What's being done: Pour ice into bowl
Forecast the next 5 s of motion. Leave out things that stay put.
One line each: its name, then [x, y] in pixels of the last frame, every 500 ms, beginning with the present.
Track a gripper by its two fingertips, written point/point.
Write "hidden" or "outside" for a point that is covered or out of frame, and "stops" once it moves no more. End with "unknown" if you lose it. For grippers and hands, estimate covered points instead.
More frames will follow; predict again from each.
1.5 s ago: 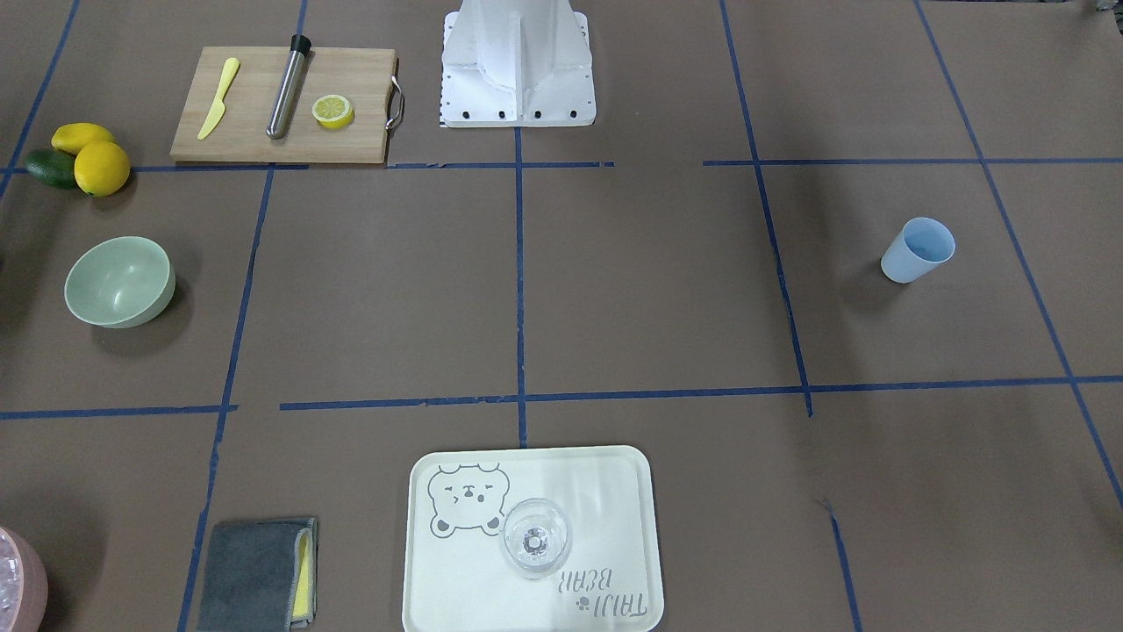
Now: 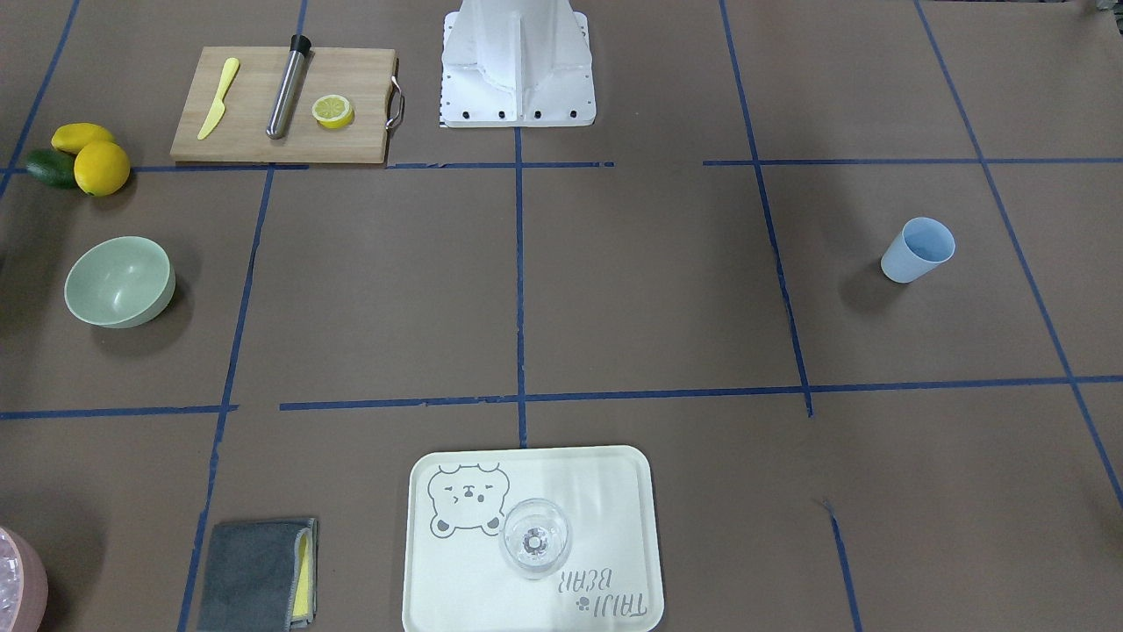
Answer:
green bowl: [119, 283] [119, 283] [119, 283] [119, 283] [119, 283] [119, 283] [129, 271] [145, 254] [203, 233] [350, 229] [496, 225]
robot's left gripper: outside [1097, 197]/[1027, 184] [986, 203]/[927, 199] [977, 187]/[917, 184] [980, 181]/[919, 179] [979, 181]/[919, 178] [979, 181]/[919, 179] [977, 182]/[916, 179] [985, 176]/[923, 177] [969, 179]/[909, 181] [937, 197]/[881, 200]
robot's right gripper: outside outside outside [41, 291]/outside [98, 272]/[40, 277] [113, 273]/[56, 277] [99, 278]/[87, 279] [105, 265]/[103, 265] [176, 241]/[173, 241] [374, 223]/[371, 224] [515, 221]/[512, 221]

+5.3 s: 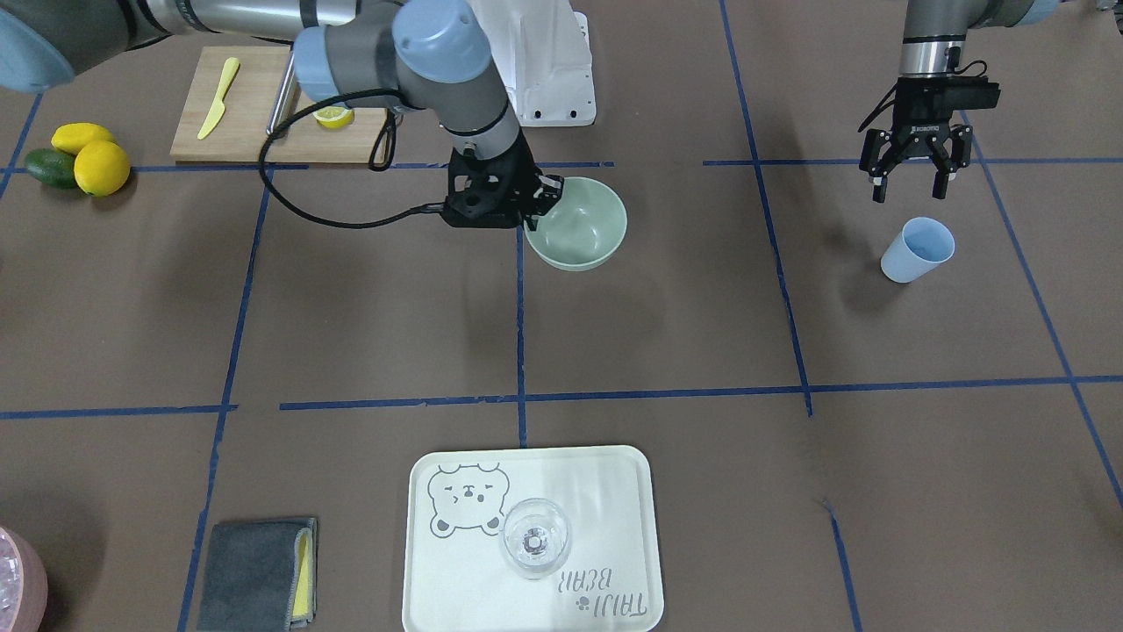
green bowl: [576, 223] [604, 243] [632, 262] [646, 272] stops
light blue cup: [918, 249] [918, 249] [918, 249] [918, 249] [918, 249] [918, 250] [919, 251] [919, 252] [924, 253] [934, 254] [892, 250]
robot's left gripper: [936, 205]/[880, 210] [935, 218]/[879, 223] [931, 225]/[875, 230] [924, 234]/[869, 239] [936, 238]/[881, 244] [940, 249]/[885, 256] [947, 255]/[893, 264] [943, 258]/[889, 267] [936, 265]/[892, 273] [946, 265]/[902, 270] [895, 263]/[850, 262]
robot's right gripper: [557, 239]/[554, 239] [591, 255]/[589, 255] [600, 263]/[597, 263] [622, 263]/[593, 262] [642, 258]/[582, 254] [641, 258]/[579, 254] [560, 265]/[495, 259] [479, 277]/[413, 273] [463, 281]/[395, 278] stops

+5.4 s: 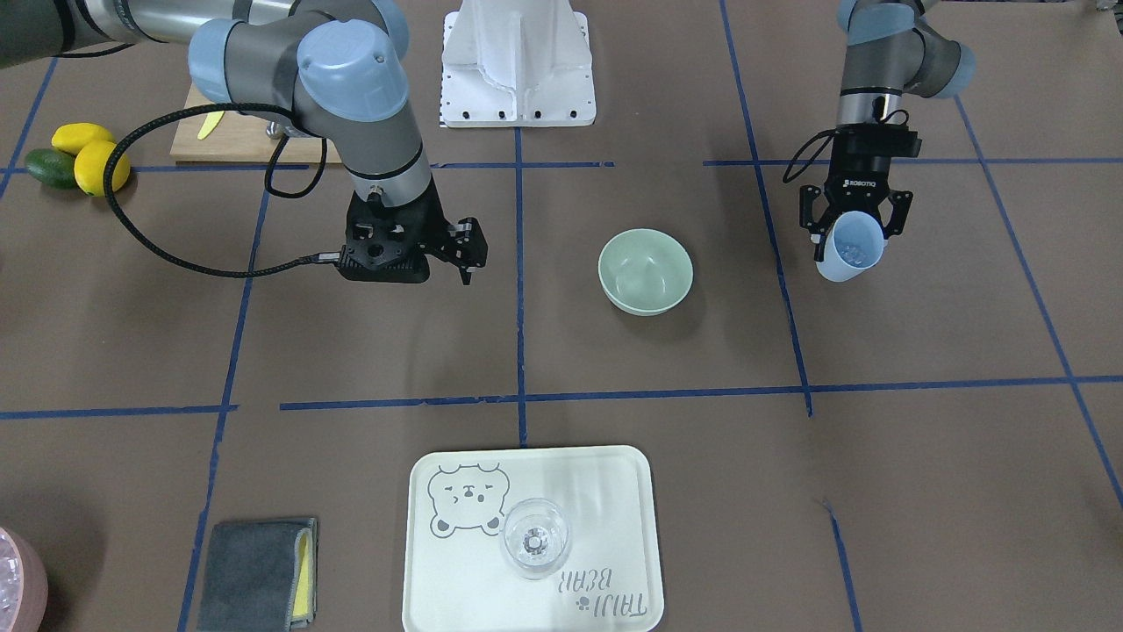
light blue cup: [851, 246] [820, 245] [789, 244] [773, 242] [761, 241] [761, 244] [758, 247] [749, 252] stops
ice cubes: [854, 248] [824, 247] [795, 246] hidden hidden hidden hidden hidden hidden hidden [649, 276]
robot's left gripper: [867, 266]/[821, 263] [841, 258]/[794, 251] [795, 270]/[749, 263] [810, 277]/[763, 276] [786, 261]/[735, 263] [793, 259]/[743, 271] [793, 254]/[754, 274] [768, 259]/[745, 279] [761, 256]/[752, 277] [755, 255]/[755, 274] [752, 255]/[757, 273]
robot's right gripper: [464, 280]/[396, 277] [455, 275]/[387, 272] [450, 274]/[383, 271] [452, 269]/[384, 267] [456, 263]/[388, 262] [458, 259]/[391, 258] [460, 258]/[392, 257] [461, 256]/[393, 256] [462, 251]/[394, 251] stops

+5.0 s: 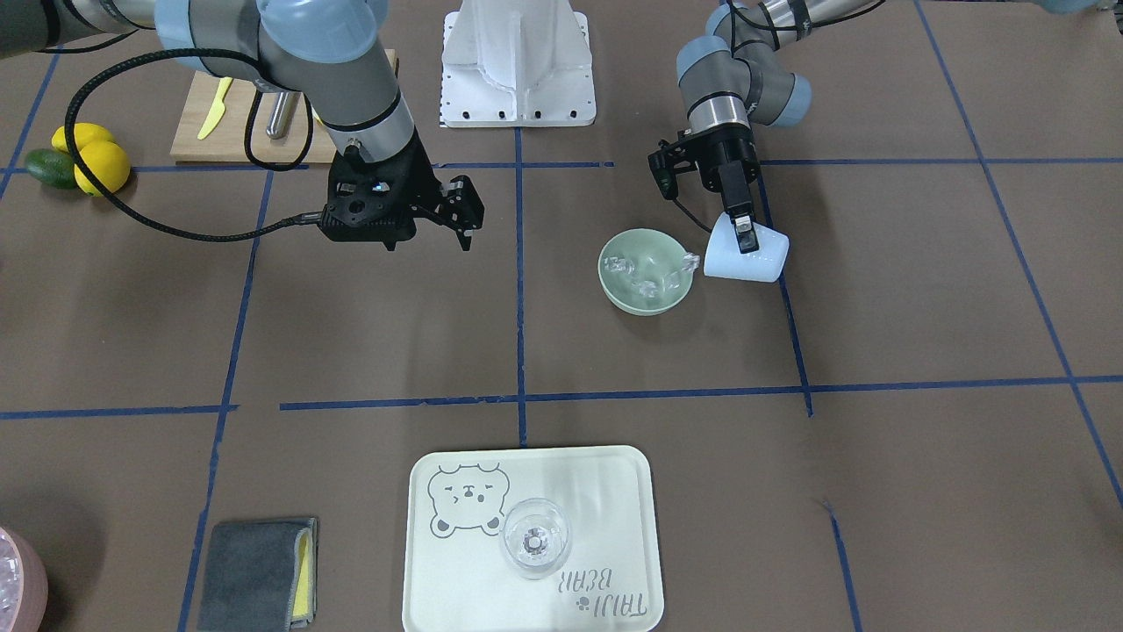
light blue cup: [744, 249] [738, 246] [732, 242] [729, 236] [723, 234] [716, 235] [720, 234] [770, 225] [819, 223] [868, 226] [916, 229]
robot's left gripper: [753, 255]/[757, 273] [744, 252]/[751, 271] [740, 248]/[746, 267] [741, 239]/[743, 261] [724, 245]/[727, 263] [714, 245]/[711, 261] [733, 249]/[710, 259] [793, 243]/[750, 246] [868, 238]/[817, 237] [932, 237]/[879, 234] [945, 246]/[895, 242]

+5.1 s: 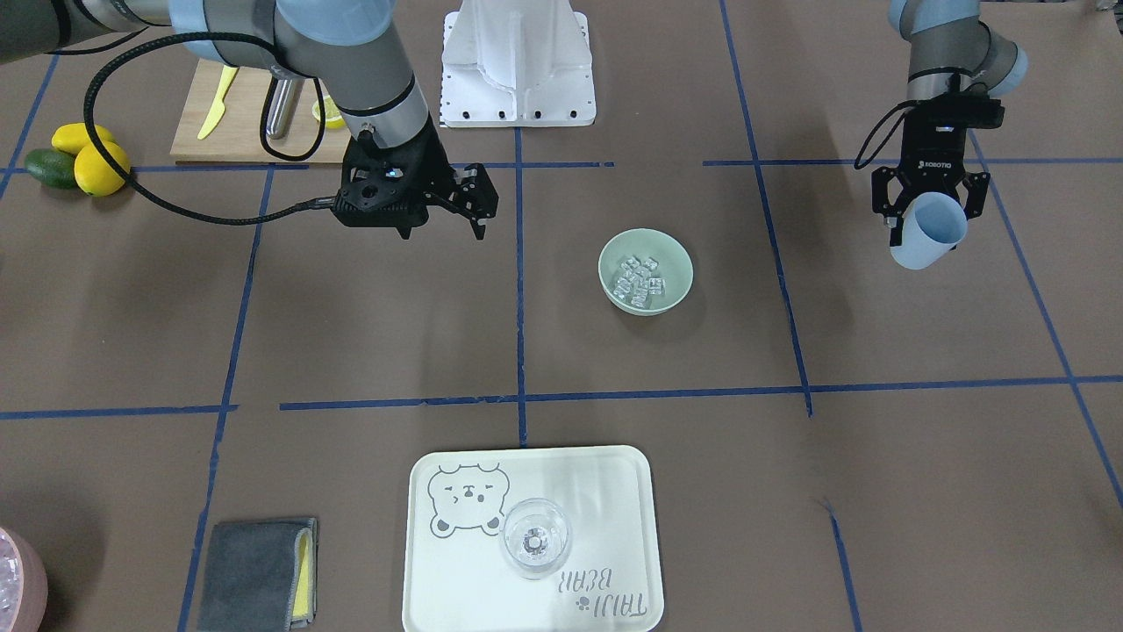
light blue cup: [928, 230] [925, 253] [921, 269] [915, 271] stops
robot's left gripper: [946, 250]/[897, 247] [948, 274]/[901, 275] [940, 286]/[894, 288] [932, 288]/[887, 289] [929, 287]/[885, 287] [931, 281]/[871, 280] [928, 279]/[868, 276] [941, 269]/[880, 267] [946, 255]/[884, 251] [944, 251]/[883, 243] [967, 258]/[901, 250]
robot's right gripper: [477, 235]/[409, 235] [491, 227]/[424, 226] [498, 224]/[432, 224] [500, 223]/[433, 224] [501, 222]/[434, 223] [502, 222]/[435, 222] [505, 220]/[438, 221] [517, 216]/[451, 217] [549, 228]/[485, 228] [608, 273]/[547, 272] [627, 273]/[567, 272]

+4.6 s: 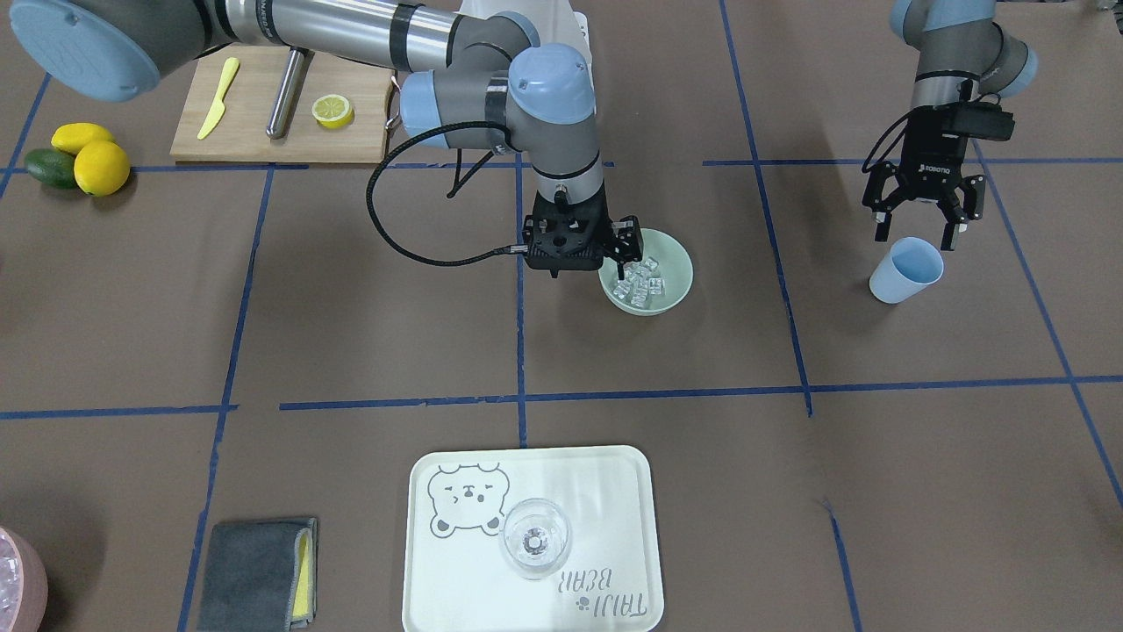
green bowl: [646, 272] [646, 272] [645, 272] [643, 269] [646, 253] [584, 256] [471, 275] [355, 289] [233, 290] [146, 291] [111, 291]
ice cubes: [639, 281] [639, 281] [638, 281] [637, 278] [640, 263] [580, 266] [474, 284] [364, 296] [248, 297] [165, 298] [132, 296]
robot's left gripper: [945, 251]/[883, 243] [971, 260]/[904, 252] [984, 281]/[912, 274] [1019, 305]/[943, 291] [1107, 321]/[1020, 299] outside/[1110, 275] outside outside outside stops
robot's right gripper: [615, 275]/[554, 274] [627, 274]/[568, 273] [624, 276]/[571, 275] [601, 278]/[595, 278] [610, 265]/[607, 265] [569, 255]/[566, 256] [451, 281]/[447, 282] [313, 301]/[309, 302] [179, 303]/[176, 303] [100, 307]/[96, 308] [68, 301]/[65, 302]

